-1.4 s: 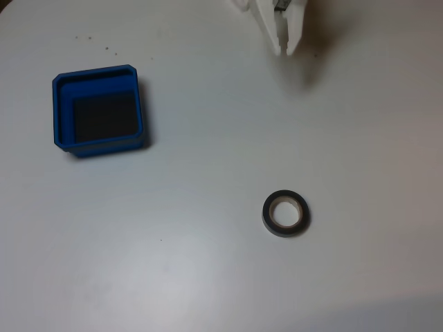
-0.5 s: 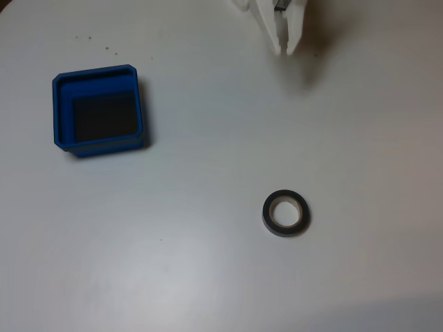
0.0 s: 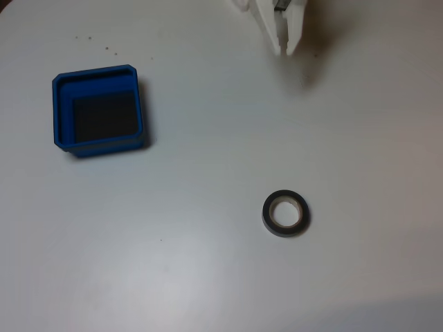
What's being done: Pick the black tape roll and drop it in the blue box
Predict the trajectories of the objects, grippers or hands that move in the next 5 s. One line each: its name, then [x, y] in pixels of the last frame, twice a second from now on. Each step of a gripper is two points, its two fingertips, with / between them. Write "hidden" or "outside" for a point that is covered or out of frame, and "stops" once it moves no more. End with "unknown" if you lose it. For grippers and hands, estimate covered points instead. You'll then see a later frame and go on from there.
white robot gripper: [278, 54]/[289, 54] [277, 58]/[288, 58] [276, 63]/[287, 63] [276, 69]/[287, 69] [281, 83]/[292, 83] [286, 97]/[297, 97] [293, 124]/[305, 124] [302, 166]/[315, 165] [306, 195]/[319, 194] [309, 209]/[323, 207] [312, 221]/[326, 220]

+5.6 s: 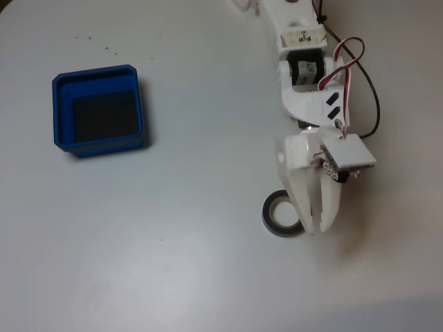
white robot gripper: [311, 234]/[323, 232] [310, 234]/[322, 231] [303, 227]/[314, 224] [305, 222]/[317, 219] [305, 221]/[316, 218] [294, 213]/[305, 209] [293, 210]/[308, 206] [292, 210]/[315, 203] [291, 210]/[312, 204] stops

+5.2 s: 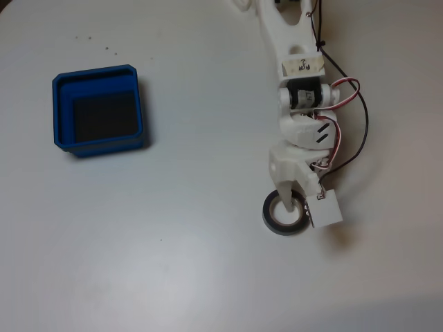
black tape roll: [286, 212] [281, 209] [278, 208] [278, 208] [282, 207] [219, 201] [148, 177] [89, 147] [71, 126] [76, 111] [84, 103]
white robot gripper: [290, 211]/[311, 205] [290, 211]/[306, 206] [290, 211]/[302, 206] [290, 211]/[302, 206] [292, 208]/[307, 203] [232, 207]/[244, 207] [162, 178]/[181, 185] [101, 149]/[118, 160] [80, 129]/[93, 140] [86, 114]/[98, 122] [95, 106]/[106, 113]

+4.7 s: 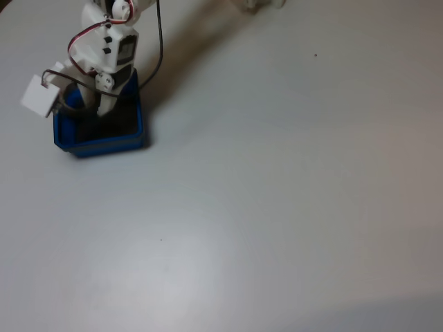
black tape roll: [78, 104] [87, 102] [102, 113] [103, 113] [108, 117] [119, 122] stops
white robot gripper: [89, 107]/[100, 116] [98, 104]/[110, 112] [111, 116]/[123, 122] [111, 116]/[124, 122] [110, 115]/[127, 124] [109, 113]/[127, 124] [109, 113]/[127, 124] [100, 109]/[124, 122] [100, 109]/[126, 124] [123, 125]/[152, 137] [168, 143]/[203, 154]

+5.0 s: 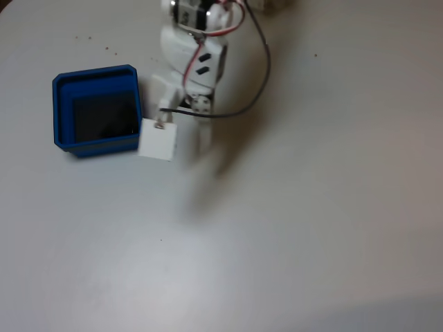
white robot gripper: [168, 143]/[203, 154] [226, 154]/[249, 160] [289, 163]/[300, 160] [295, 163]/[306, 160] [295, 163]/[305, 160] [288, 163]/[299, 160] [286, 163]/[297, 160] [286, 128]/[298, 126] [284, 92]/[295, 91] [281, 65]/[292, 65] [278, 68]/[288, 67]

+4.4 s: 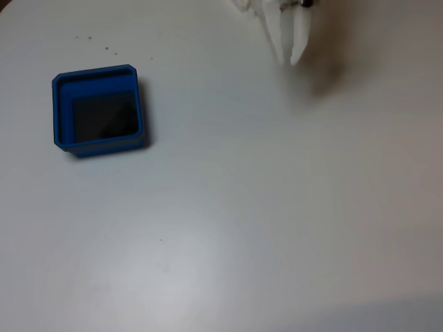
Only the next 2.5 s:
white robot gripper: [282, 64]/[293, 64] [279, 67]/[289, 67] [276, 70]/[285, 69] [274, 72]/[283, 70] [277, 63]/[287, 63] [279, 56]/[290, 56]

